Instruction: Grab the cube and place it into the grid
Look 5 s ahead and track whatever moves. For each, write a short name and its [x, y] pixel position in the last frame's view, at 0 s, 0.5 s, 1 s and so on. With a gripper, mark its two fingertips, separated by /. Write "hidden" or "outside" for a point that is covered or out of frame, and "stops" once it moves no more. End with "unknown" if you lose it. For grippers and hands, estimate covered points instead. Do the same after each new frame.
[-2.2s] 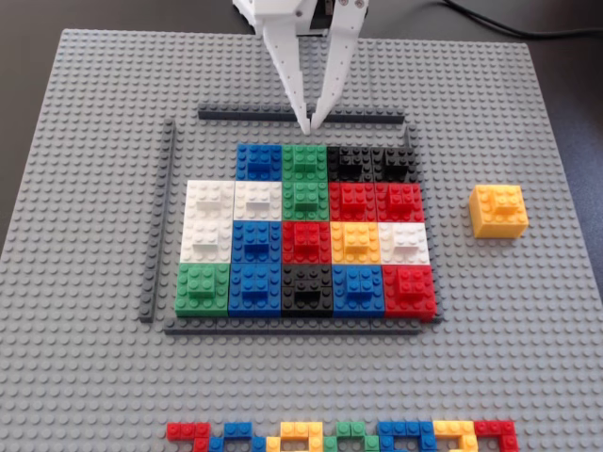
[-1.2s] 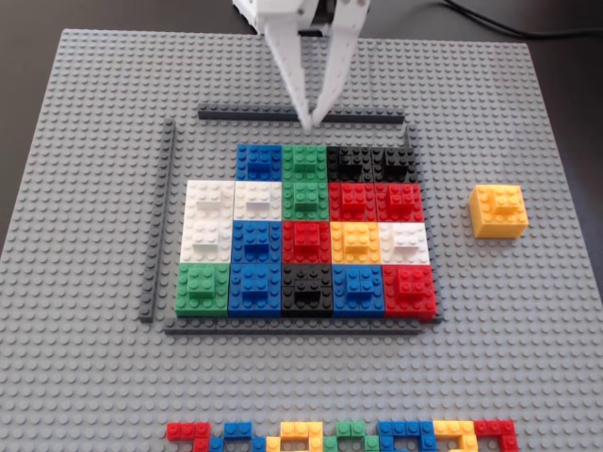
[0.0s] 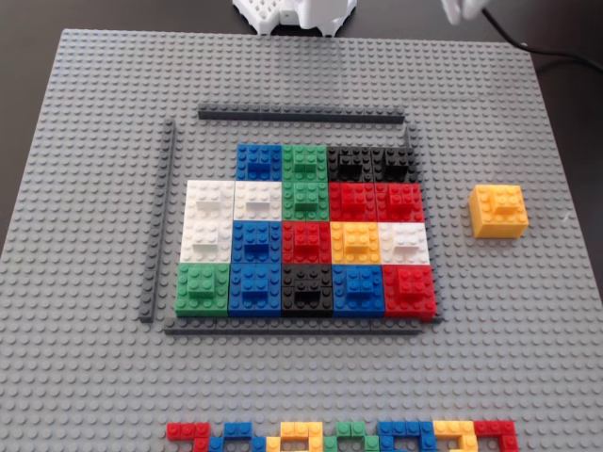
yellow LEGO cube: [498, 211] [498, 211] [498, 211] [498, 211] [498, 211] [498, 211] [498, 211] [489, 189] [474, 151] [458, 114] [377, 106]
white robot gripper: [454, 24]/[467, 19] [492, 93]/[509, 89] [505, 153]/[558, 147] [494, 181]/[580, 174] [492, 195]/[575, 191] [484, 202]/[561, 199] [484, 202]/[537, 201] [474, 177]/[517, 176] [458, 137]/[498, 133] [441, 97]/[480, 90] [360, 89]/[397, 85]

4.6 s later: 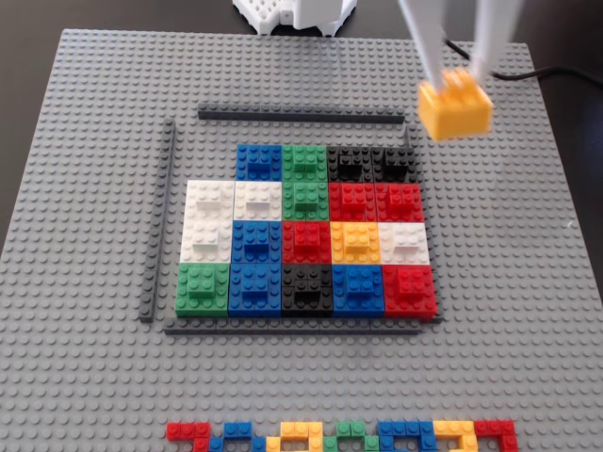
yellow LEGO cube: [455, 106] [358, 106] [260, 106] [203, 113] [205, 129] [208, 146] [210, 158] stops
white robot gripper: [438, 89]/[476, 82] [341, 89]/[378, 86] [243, 90]/[279, 90] [186, 97]/[221, 99] [189, 115]/[223, 117] [191, 132]/[225, 134] [195, 146]/[227, 148] [198, 153]/[229, 156] [197, 156]/[229, 159] [192, 156]/[234, 164] [190, 156]/[235, 165]

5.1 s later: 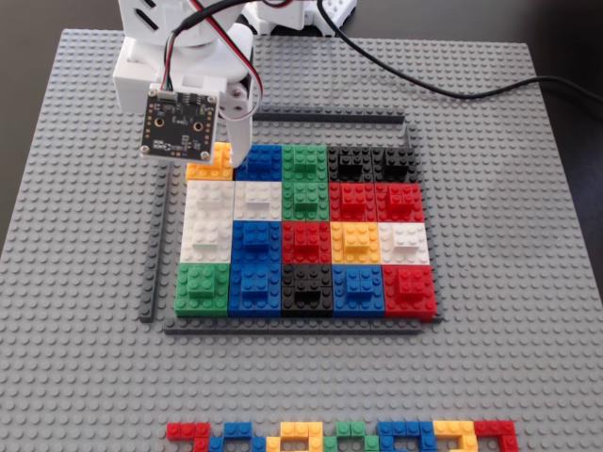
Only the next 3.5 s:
white robot gripper: [190, 156]/[235, 165] [207, 134]/[247, 140] outside outside [324, 68]/[333, 64] [318, 127]/[326, 123] [320, 132]/[328, 128] [316, 131]/[323, 128]

